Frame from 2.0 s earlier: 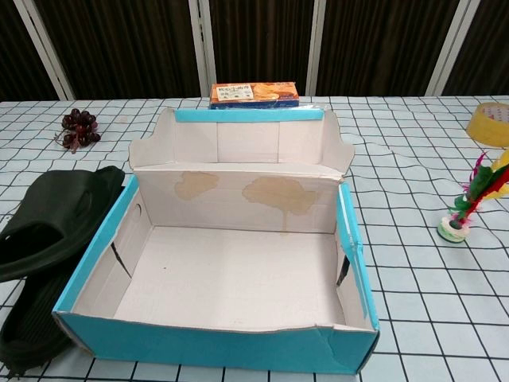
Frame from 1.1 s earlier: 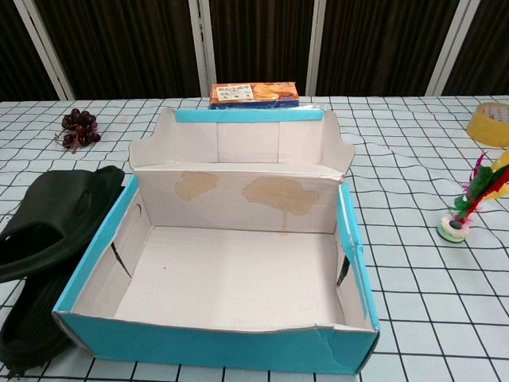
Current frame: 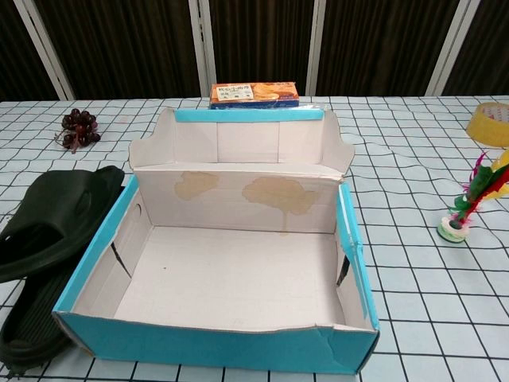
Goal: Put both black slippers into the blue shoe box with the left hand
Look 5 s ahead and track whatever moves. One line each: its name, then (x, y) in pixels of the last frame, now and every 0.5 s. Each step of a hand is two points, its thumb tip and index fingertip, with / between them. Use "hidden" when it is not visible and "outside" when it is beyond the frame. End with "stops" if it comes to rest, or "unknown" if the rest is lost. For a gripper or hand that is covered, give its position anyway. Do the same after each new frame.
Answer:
black slipper: (52, 224) (52, 224) (52, 224) (52, 224) (52, 224) (52, 221) (52, 220) (51, 219) (44, 200) (38, 128) (69, 42)
five-fingered robot hand: outside (0, 215)/(45, 158) (0, 227)/(55, 170) (7, 233)/(56, 173) (16, 243)/(62, 178) (25, 235)/(61, 177) (21, 233)/(54, 177) (9, 228)/(49, 176) (6, 209)/(40, 159) (0, 183)/(24, 134) outside

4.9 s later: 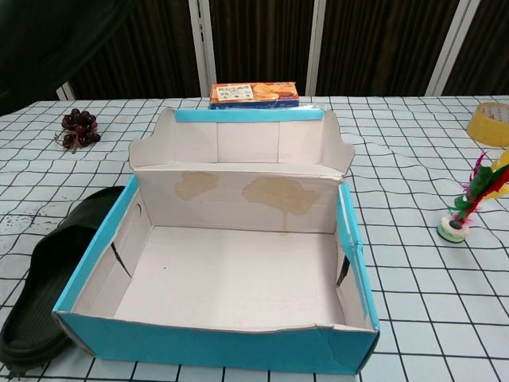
black slipper: (44, 36) (170, 67) (234, 95) (230, 117) (238, 141) (232, 163) (229, 179) (234, 181) (238, 195) (235, 211) (230, 223)
five-fingered robot hand: outside outside (169, 113)/(231, 123) (169, 140)/(230, 153) (178, 163)/(236, 178) (175, 183)/(231, 199) (175, 199)/(231, 218) (179, 201)/(236, 220) (181, 214)/(238, 237) (180, 229)/(235, 252) (177, 239)/(233, 261)

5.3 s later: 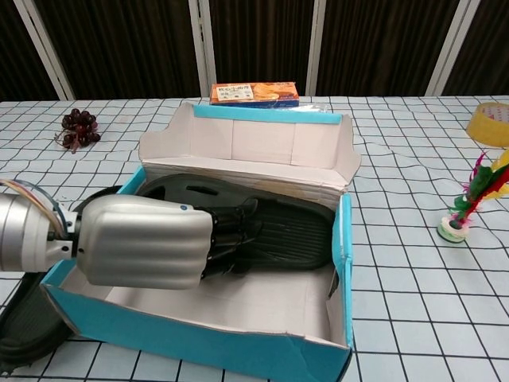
black slipper: (232, 224) (220, 215) (227, 207) (250, 210) (259, 211) (256, 210) (253, 214) stops
blue shoe box: (223, 244) (206, 232) (221, 223) (244, 225) (251, 228) (249, 226) stops
five-fingered robot hand: (179, 240)/(235, 263) (166, 235)/(223, 251) (180, 224)/(238, 238) (200, 226)/(258, 242) (205, 226)/(264, 243) (200, 217)/(269, 225) (186, 203)/(282, 194) (133, 148)/(237, 100) (47, 186)/(111, 133) (36, 219)/(85, 173) (53, 235)/(98, 194)

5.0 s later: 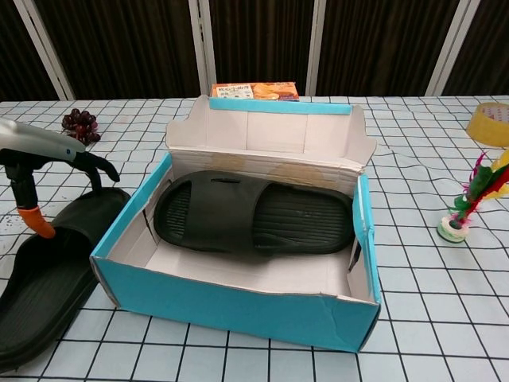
black slipper: (253, 214) (253, 214) (253, 214) (253, 214) (253, 214) (253, 214) (253, 214) (253, 214) (253, 214) hidden (241, 216)
black slipper: (52, 276) (52, 275) (42, 246) (75, 144) (139, 4) (251, 77) (282, 150) (282, 186) (273, 208) (255, 236) (237, 254)
blue shoe box: (248, 224) (248, 224) (248, 224) (248, 224) (248, 224) (248, 224) (248, 224) (248, 224) (248, 224) (247, 225) (233, 229)
five-fingered robot hand: (54, 236)/(99, 195) (59, 240)/(98, 196) (49, 214)/(85, 170) (63, 125)/(119, 97) (99, 0)/(187, 0) (191, 89)/(326, 84) (236, 176)/(374, 180) (249, 207)/(374, 220) (243, 228)/(363, 243) (227, 253)/(336, 271) (213, 271)/(315, 297)

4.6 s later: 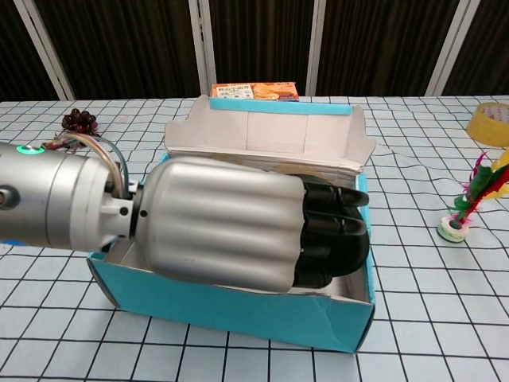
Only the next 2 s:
black slipper: (252, 216) (239, 216) (230, 217) stops
black slipper: (251, 243) (233, 257) (222, 262) (221, 256) (220, 256)
blue shoe box: (247, 225) (230, 230) (219, 231) stops
five-fingered robot hand: (223, 259)/(332, 278) (210, 274)/(311, 302) (203, 279)/(299, 310) (204, 276)/(314, 281) (207, 279)/(336, 252)

